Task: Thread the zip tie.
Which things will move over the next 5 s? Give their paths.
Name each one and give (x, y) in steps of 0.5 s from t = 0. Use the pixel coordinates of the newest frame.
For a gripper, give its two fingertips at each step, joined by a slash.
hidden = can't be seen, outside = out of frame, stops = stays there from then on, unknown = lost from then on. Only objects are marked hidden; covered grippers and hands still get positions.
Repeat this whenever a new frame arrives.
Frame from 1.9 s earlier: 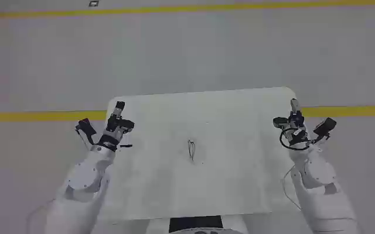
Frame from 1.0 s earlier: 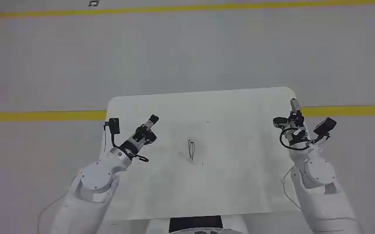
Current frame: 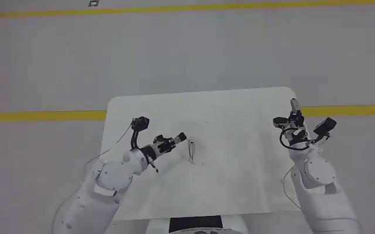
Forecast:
robot's left gripper: (162, 142)/(184, 136) (165, 146)/(192, 144) (168, 141)/(198, 146) (169, 141)/(199, 147) (173, 141)/(204, 153) (171, 141)/(201, 151) (171, 141)/(201, 151) (173, 139)/(203, 149) (171, 137)/(202, 148) (172, 140)/(199, 149) (182, 145)/(197, 150)

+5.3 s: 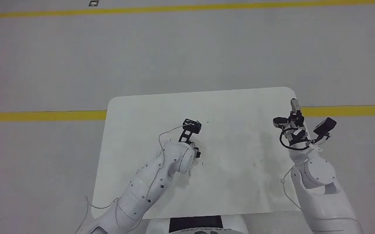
robot's left gripper: (186, 147)/(197, 151) (190, 148)/(196, 150) (191, 149)/(193, 150) (191, 149)/(197, 151) (191, 148)/(197, 149) (193, 147)/(196, 148) (194, 147)/(196, 148) (194, 148)/(195, 148) (194, 148)/(194, 148) (193, 145)/(193, 146) (188, 144)/(189, 144)

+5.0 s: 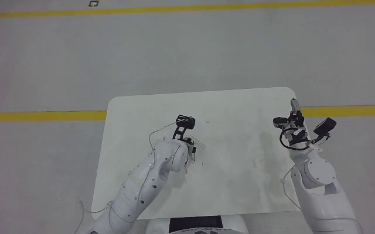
black zip tie: (191, 149) (188, 147) (187, 147) (189, 153) (189, 153) (191, 153) (195, 157) (192, 160) (184, 161) (176, 161) (174, 161)
robot's left gripper: (188, 144)/(189, 144) (190, 145)/(191, 145) (185, 142)/(185, 142) (190, 149)/(190, 149) (190, 149)/(190, 149) (190, 149)/(190, 149) (197, 151)/(197, 151) (198, 156)/(198, 156) (198, 156)/(198, 156) (181, 158)/(181, 158) (176, 158)/(176, 158)

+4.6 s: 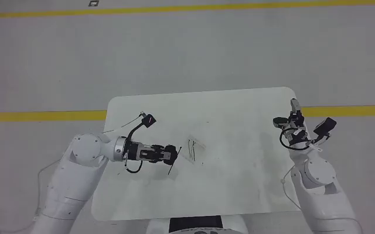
black zip tie: (175, 161) (174, 162) (174, 162) (177, 163) (179, 160) (181, 156) stops
robot's left gripper: (177, 156)/(177, 157) (176, 158)/(176, 158) (176, 158)/(176, 158) (180, 159)/(180, 159) (180, 157)/(180, 157) (182, 151)/(182, 151) stops
robot's right gripper: (295, 98)/(278, 119) (292, 97)/(276, 118) (219, 110)/(225, 122) (210, 116)/(215, 126) (200, 126)/(203, 134) (195, 138)/(195, 147) (191, 135)/(189, 148) (186, 138)/(186, 145) (186, 141)/(186, 143) stops

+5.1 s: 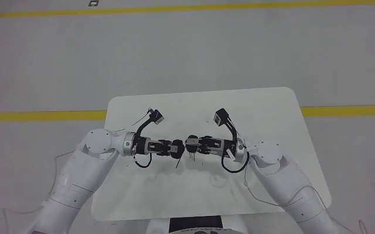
black zip tie: (182, 154) (184, 153) (187, 150) (189, 147) (189, 135) (189, 125) stops
robot's left gripper: (184, 150)/(184, 150) (184, 150)/(184, 150) (181, 149)/(182, 149) (175, 146)/(175, 145) (180, 139)/(178, 137) (182, 133)/(182, 129) (183, 129)/(180, 121) (185, 130)/(182, 122) (186, 130)/(183, 122) (188, 130)/(187, 124) (190, 128)/(190, 125)
robot's right gripper: (185, 142)/(185, 143) (186, 143)/(186, 143) (189, 140)/(189, 140) (192, 136)/(192, 137) (197, 121)/(197, 121) (198, 118)/(197, 118) (198, 116)/(197, 116) (194, 118)/(194, 119) (196, 118)/(195, 118) stops

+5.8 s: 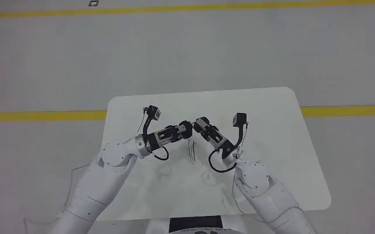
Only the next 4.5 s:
black zip tie: (186, 126) (186, 126) (186, 127) (185, 128) (185, 128) (180, 129) (174, 139) (167, 149) (171, 153) (172, 154)
robot's left gripper: (191, 128)/(191, 126) (190, 128)/(190, 126) (191, 128)/(191, 127) (191, 129)/(191, 127) (191, 129)/(191, 128) (186, 129)/(186, 129) (182, 136)/(182, 136) (172, 150)/(172, 150) (177, 156)/(177, 156) (177, 156)/(177, 156)
robot's right gripper: (196, 120)/(196, 120) (197, 121)/(197, 121) (196, 123)/(196, 123) (195, 124)/(195, 124) (194, 125)/(194, 125) (199, 125)/(195, 137) (200, 128)/(194, 140) (194, 141)/(191, 153) (192, 148)/(186, 163) (196, 144)/(189, 159)

